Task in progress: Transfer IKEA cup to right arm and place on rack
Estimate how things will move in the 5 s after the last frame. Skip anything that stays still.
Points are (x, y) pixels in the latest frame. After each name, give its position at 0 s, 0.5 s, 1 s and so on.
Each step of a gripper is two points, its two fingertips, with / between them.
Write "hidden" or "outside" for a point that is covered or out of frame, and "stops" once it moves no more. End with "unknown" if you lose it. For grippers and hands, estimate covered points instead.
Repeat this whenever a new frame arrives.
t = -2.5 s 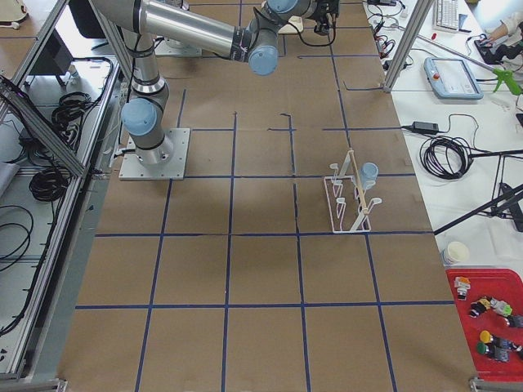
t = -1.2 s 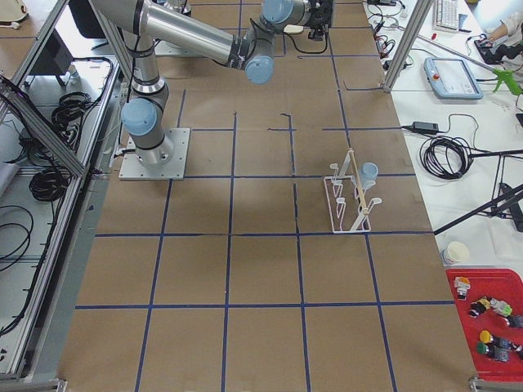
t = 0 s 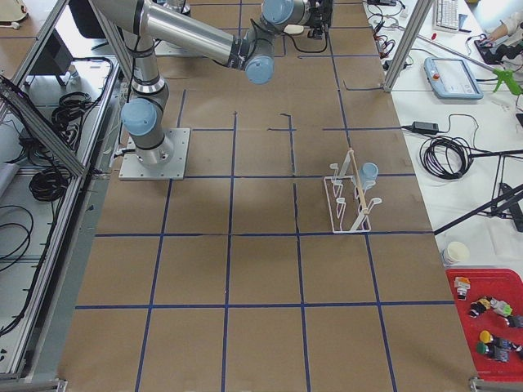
pale pink cup: hidden hidden hidden hidden hidden (326, 20) (319, 19) (309, 17) (304, 16) stops
robot's left gripper: (277, 8)/(277, 9) outside outside outside (325, 1)/(324, 1) (321, 17)/(321, 17) (309, 21)/(308, 21) (300, 19)/(299, 19) stops
robot's right gripper: (328, 3)/(326, 30) (328, 3)/(325, 30) (324, 7)/(321, 33) (322, 9)/(318, 35) (322, 9)/(318, 35) (322, 10)/(318, 36) (324, 12)/(319, 38) (331, 15)/(325, 40) (330, 29)/(320, 50) (329, 32)/(318, 50) (323, 25)/(312, 43)

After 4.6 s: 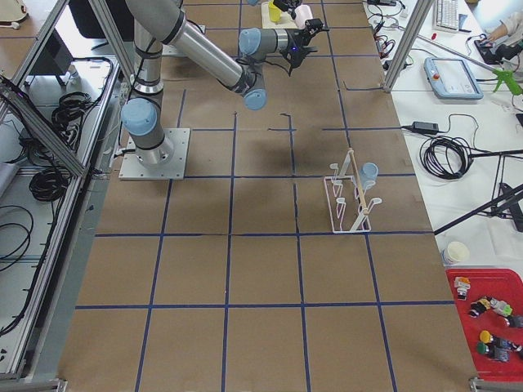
pale pink cup: (302, 16) (304, 17) (305, 18) (306, 19) (306, 21) (307, 22) (307, 22) (307, 22) (307, 21) (307, 21) (319, 33)
robot's left gripper: (296, 19)/(295, 19) (296, 18)/(295, 18) (296, 18)/(295, 18) (296, 18)/(295, 18) (296, 18)/(296, 18) (296, 18)/(296, 18) (296, 18)/(296, 18) (297, 18)/(295, 18) (300, 17)/(293, 16) (306, 14)/(289, 11) (309, 9)/(297, 6)
robot's right gripper: (328, 30)/(317, 48) (320, 24)/(310, 42) (315, 24)/(305, 42) (315, 19)/(304, 37) (316, 12)/(306, 32) (320, 12)/(310, 31) (320, 14)/(310, 31) (319, 16)/(312, 29) (319, 17)/(313, 28) (319, 16)/(313, 28) (324, 19)/(319, 32)

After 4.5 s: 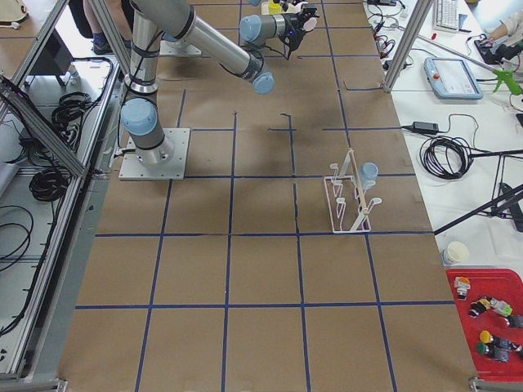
pale pink cup: (307, 21) (319, 33) (330, 44) (343, 63) (357, 93) (371, 123) (379, 149) (380, 170) (381, 189) stops
robot's left gripper: (306, 14)/(289, 11) (309, 9)/(297, 6) (308, 9)/(303, 8) (301, 5)/(302, 9) outside/(297, 6) outside outside stops
robot's right gripper: (319, 16)/(313, 28) (324, 19)/(319, 32) (338, 30)/(336, 46) (352, 49)/(355, 64) (365, 72)/(372, 84) (379, 100)/(389, 112) (391, 140)/(403, 153) (391, 165)/(402, 179) (389, 174)/(401, 186) stops

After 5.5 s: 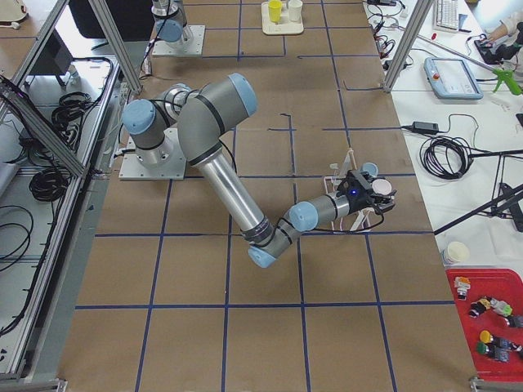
pale pink cup: (379, 194) (376, 197) (374, 201) (372, 205) stops
robot's right gripper: (386, 178)/(398, 191) (379, 173)/(397, 193) (380, 171)/(398, 193) (386, 160)/(405, 181) (394, 149)/(410, 175) (373, 150)/(381, 177) (333, 114)/(340, 137) (294, 73)/(301, 94) (277, 47)/(282, 66) (269, 45)/(273, 62) (269, 48)/(273, 64)

